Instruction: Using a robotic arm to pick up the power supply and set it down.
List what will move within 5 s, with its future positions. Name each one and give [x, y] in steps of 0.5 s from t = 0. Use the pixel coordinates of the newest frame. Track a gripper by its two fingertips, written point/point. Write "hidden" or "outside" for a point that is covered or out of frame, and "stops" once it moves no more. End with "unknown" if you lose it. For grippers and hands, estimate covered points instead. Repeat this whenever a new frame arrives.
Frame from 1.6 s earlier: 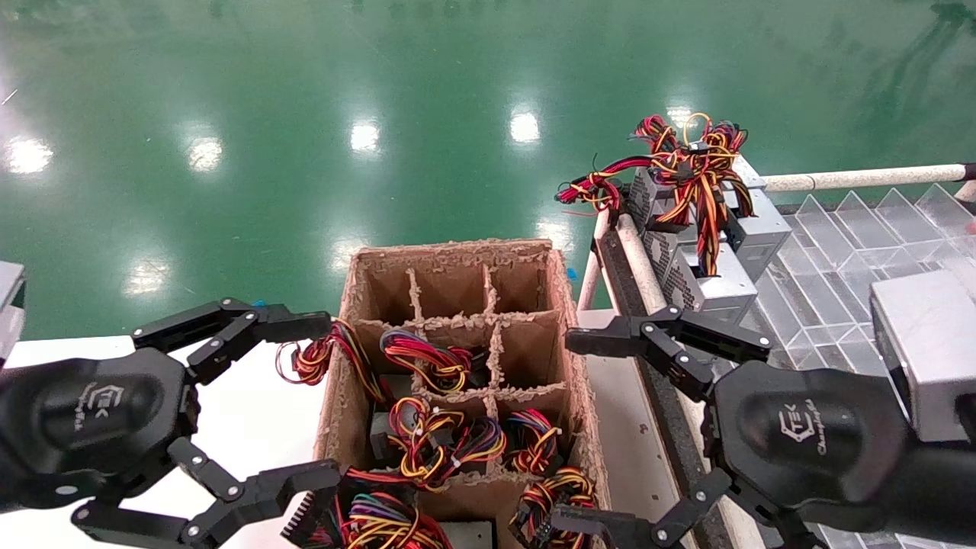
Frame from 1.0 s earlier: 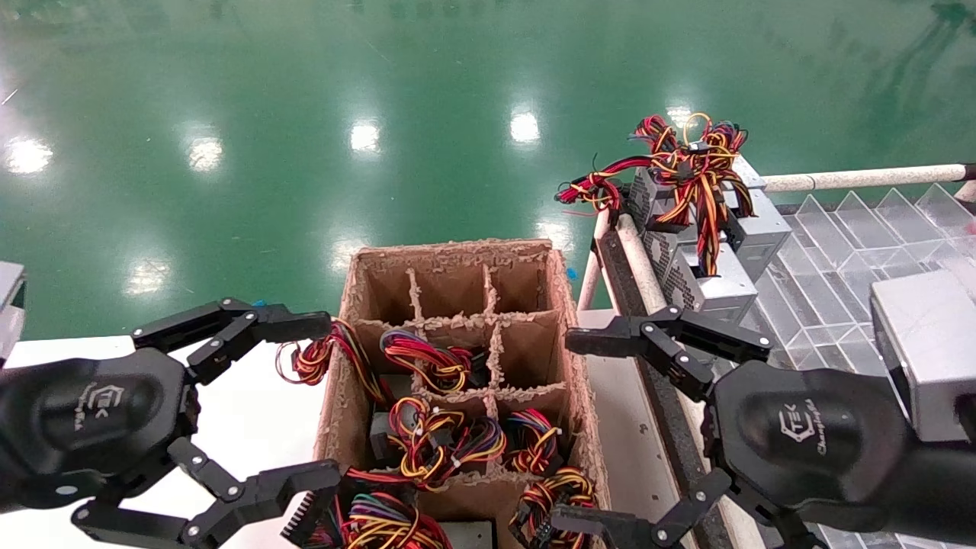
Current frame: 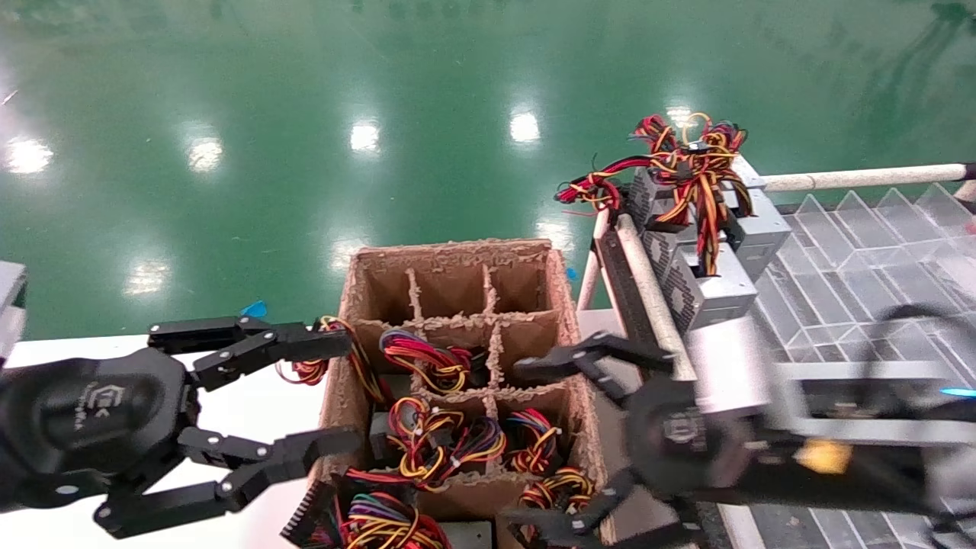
grey power supply with coloured cables: [459, 444] [459, 444] [459, 444] [459, 444] [459, 443] [465, 430] [495, 371] [549, 260] [661, 167] [889, 190] [893, 306]
left gripper: [349, 342]/[358, 438] [353, 357]/[360, 420] [357, 372]/[361, 402] [361, 381]/[362, 392] stops
right gripper: [514, 369]/[503, 517] [492, 377]/[494, 496] [471, 385]/[484, 475] [459, 398]/[478, 452] [470, 408]/[480, 429] [490, 362]/[494, 378] [502, 299]/[505, 317] outside outside outside outside

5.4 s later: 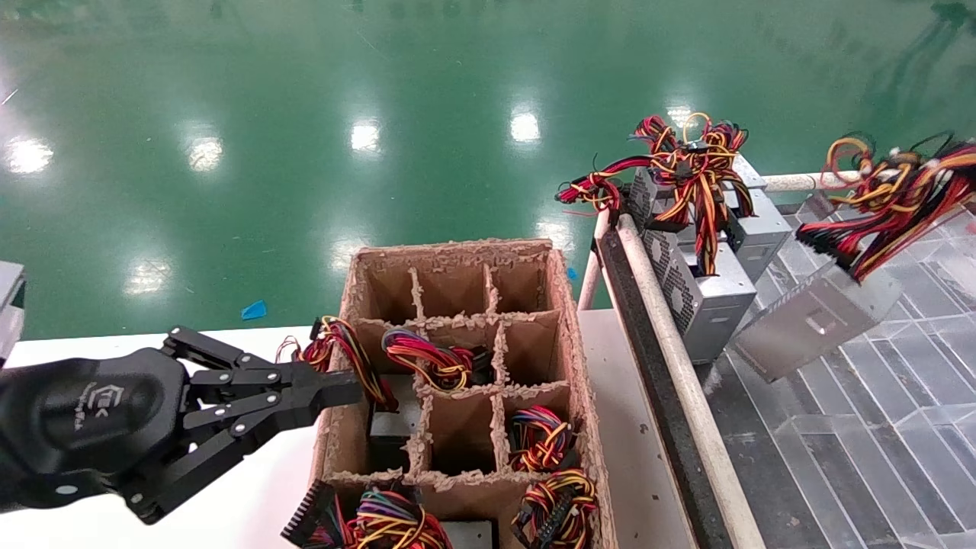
grey power supply with coloured cables: [817, 314] [817, 303] [801, 284] [811, 282] [802, 281] [793, 283] [785, 290] [776, 296] [772, 299] stops
right gripper: outside [933, 143]/[932, 160] [875, 130]/[874, 145] [910, 133]/[910, 148] [874, 136]/[873, 151] [848, 138]/[847, 162] [838, 141]/[836, 185] [828, 144]/[826, 207] [833, 149]/[833, 230] [848, 156]/[850, 252] [860, 172]/[861, 277]

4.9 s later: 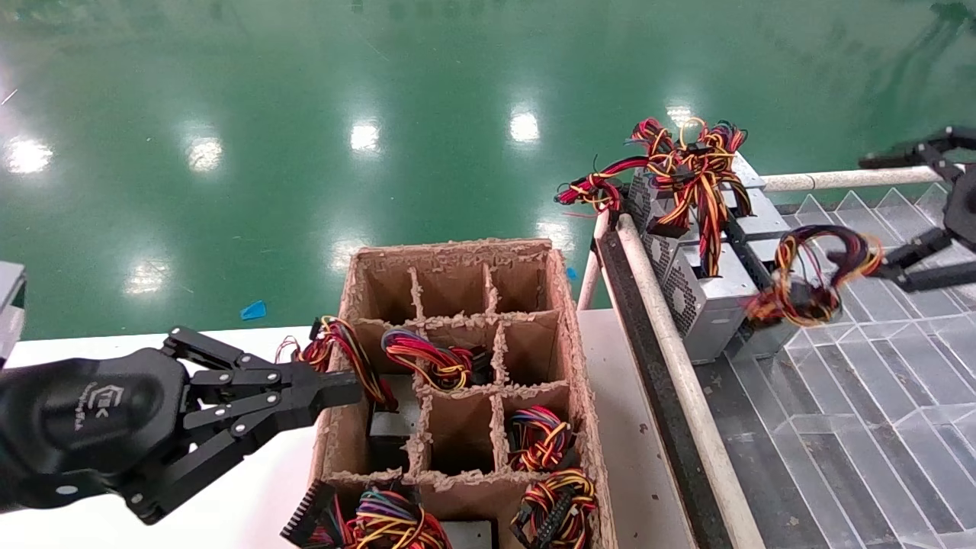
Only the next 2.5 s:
left gripper: [360, 381]/[361, 392] [360, 381]/[361, 392] [360, 381]/[361, 392] [360, 380]/[361, 393] [357, 369]/[361, 404] [352, 349]/[360, 429]
right gripper: [860, 162]/[865, 270] [867, 178]/[853, 278] [873, 94]/[838, 208] [761, 145]/[730, 251] [679, 200]/[653, 315] [621, 255]/[598, 386]

